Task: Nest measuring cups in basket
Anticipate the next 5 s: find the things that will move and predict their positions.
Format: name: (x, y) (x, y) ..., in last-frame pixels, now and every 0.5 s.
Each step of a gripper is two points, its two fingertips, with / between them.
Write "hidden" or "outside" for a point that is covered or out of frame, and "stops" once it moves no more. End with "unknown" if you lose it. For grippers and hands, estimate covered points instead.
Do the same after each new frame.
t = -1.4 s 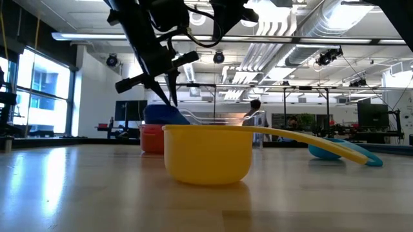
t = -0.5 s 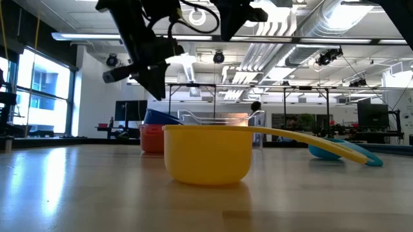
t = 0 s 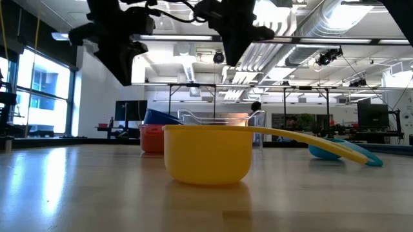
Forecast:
dark blue measuring cup: (163, 121) (163, 121) (163, 121) (163, 121) (163, 126) (163, 133) stops
robot's left gripper: (130, 86)/(128, 86) (110, 114)/(108, 114) (129, 120)/(129, 119) (136, 136)/(136, 136) (146, 132)/(146, 132) (155, 128)/(155, 128) (147, 127)/(147, 126) (131, 113)/(131, 112) (118, 93)/(119, 92) (117, 73)/(118, 71) (116, 71)/(117, 69)
robot's right gripper: (230, 67)/(232, 68) (209, 97)/(212, 98) (202, 124)/(205, 125) (201, 131)/(204, 132) (192, 130)/(195, 131) (181, 124)/(184, 126) (184, 113)/(187, 115) (193, 90)/(197, 93) (229, 95)/(233, 97) (235, 90)/(245, 98) (216, 107)/(228, 116)

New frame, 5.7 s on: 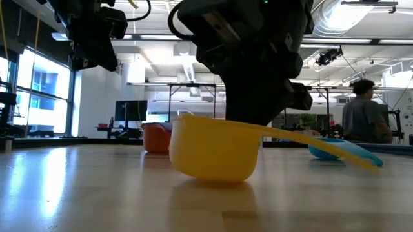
yellow measuring cup: (232, 148) (189, 106) (170, 89) (167, 94) (162, 106) (165, 115) (166, 119) (165, 130) stops
robot's left gripper: (115, 71)/(115, 68) (115, 71)/(116, 69) (123, 78)/(124, 76) (126, 83)/(127, 82) (126, 84)/(127, 83) (126, 84)/(127, 83) (126, 84)/(127, 83) (124, 85)/(125, 84) (121, 87)/(122, 86) (120, 87)/(121, 86) (109, 90)/(109, 89)
robot's right gripper: (232, 149)/(234, 149) (199, 121)/(199, 121) (178, 89)/(178, 90) (173, 89)/(173, 89) (174, 108)/(174, 108) (177, 116)/(177, 116) (175, 115)/(179, 117) (182, 120)/(188, 121) (186, 130)/(193, 131) (191, 132)/(198, 133) (206, 114)/(214, 115)

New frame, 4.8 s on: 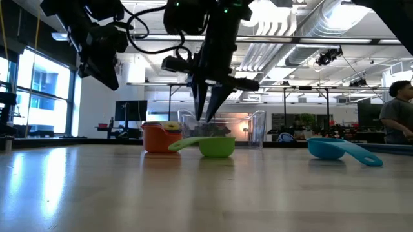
green measuring cup: (209, 146) (209, 146) (209, 146) (209, 146) (209, 146) (209, 146) (209, 146) (207, 145) (223, 139) (201, 114) (179, 90)
robot's left gripper: (116, 89)/(117, 88) (89, 88)/(89, 87) (86, 83)/(86, 81) stops
robot's right gripper: (199, 120)/(206, 121) (218, 110)/(226, 111) (226, 107)/(235, 108) (230, 109)/(244, 109) (233, 122)/(250, 122) (228, 127)/(245, 127) (225, 143)/(241, 143) (232, 143)/(233, 143) (242, 129)/(242, 129) (233, 100)/(233, 100) (185, 82)/(185, 82)

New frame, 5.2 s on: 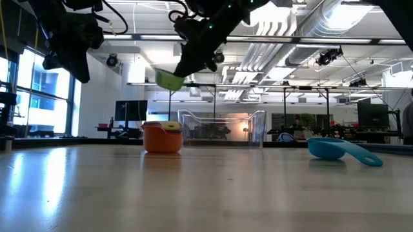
green measuring cup: (170, 80) (165, 99) (165, 108) (165, 113) (164, 122) (164, 127) stops
robot's right gripper: (175, 79)/(175, 79) (167, 101)/(167, 101) (169, 102)/(169, 102) (168, 110)/(168, 110) (167, 110)/(169, 112) (185, 103)/(189, 106) (228, 113)/(234, 114) (273, 110)/(277, 108) (325, 124)/(329, 120) (306, 137)/(312, 135) (317, 150)/(321, 149)

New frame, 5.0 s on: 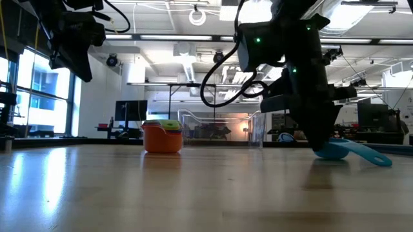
teal measuring cup: (344, 150) (290, 130) (222, 82) (184, 57) (171, 72) (165, 99) (166, 111) (166, 119) (166, 124) stops
robot's right gripper: (317, 150)/(321, 149) (273, 126)/(274, 126) (203, 71)/(203, 71) (176, 41)/(176, 41) (164, 61)/(164, 61) (157, 92)/(157, 92) (159, 101)/(159, 101) (158, 100)/(161, 103) (192, 113)/(197, 114) (197, 126)/(202, 127) (184, 120)/(189, 122)

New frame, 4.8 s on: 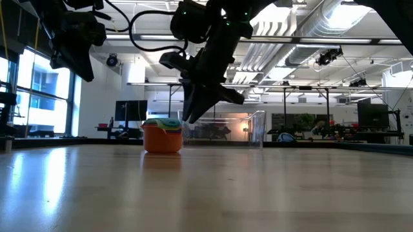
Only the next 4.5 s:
robot's left gripper: (91, 81)/(92, 80) (90, 81)/(91, 79) (83, 72)/(84, 69) (66, 63)/(63, 55) (18, 43)/(10, 28) outside outside outside outside outside
robot's right gripper: (185, 121)/(190, 123) (177, 110)/(182, 113) (149, 57)/(154, 62) (152, 10)/(157, 15) outside (174, 5)/(178, 9) (184, 12)/(189, 15) stops

